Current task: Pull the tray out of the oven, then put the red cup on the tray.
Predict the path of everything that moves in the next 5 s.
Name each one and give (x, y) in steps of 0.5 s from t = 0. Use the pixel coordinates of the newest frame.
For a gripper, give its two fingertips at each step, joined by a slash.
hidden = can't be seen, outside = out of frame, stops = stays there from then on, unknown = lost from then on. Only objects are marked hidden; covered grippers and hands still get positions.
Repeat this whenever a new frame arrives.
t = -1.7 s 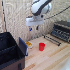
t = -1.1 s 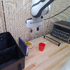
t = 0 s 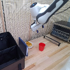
gripper: (43, 28)/(38, 32) (45, 27)/(41, 31) (48, 27)/(44, 32) (51, 27)/(48, 32) (54, 28)/(51, 32) (57, 28)/(55, 33) (59, 28)/(57, 33) (61, 29)/(58, 33) (62, 30)/(59, 34) (62, 32)/(61, 33) (62, 32)/(61, 32)

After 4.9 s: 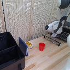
grey ribbed oven tray: (64, 31) (63, 32) (63, 32) (61, 33) (60, 33) stops
gripper: (62, 32)/(61, 32) (61, 32)/(61, 33) (59, 33)/(59, 34) (56, 35)/(55, 35) (55, 36)/(54, 37) (56, 34)/(53, 38) (56, 31)/(52, 36) (56, 30)/(52, 34) (56, 30)/(51, 33) (52, 31)/(46, 34) (50, 31)/(44, 33)

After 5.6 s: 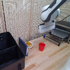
red cup: (42, 47) (42, 47) (42, 47) (43, 47) (44, 46) (44, 45) (45, 40) (46, 33) (47, 26) (46, 23) (45, 20)
gripper: (50, 34)/(45, 36) (48, 38)/(43, 40) (48, 41)/(43, 43) (49, 43)/(45, 45) (48, 46)/(46, 47) (46, 45)/(46, 45) (48, 40)/(48, 40) (49, 33)/(49, 33) (50, 27)/(50, 27) (49, 25)/(49, 25) (47, 22)/(47, 22)

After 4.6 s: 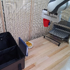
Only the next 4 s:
red cup: (46, 23) (45, 20) (48, 20) (51, 20) (54, 22) (54, 25) (54, 28) (55, 30) (55, 30)
gripper: (49, 24)/(48, 24) (47, 22)/(47, 22) (51, 19)/(51, 19) (55, 21)/(54, 21) (57, 23)/(57, 23) (58, 26)/(57, 26) (57, 29)/(57, 29) (58, 31)/(58, 31) (59, 32)/(56, 31)

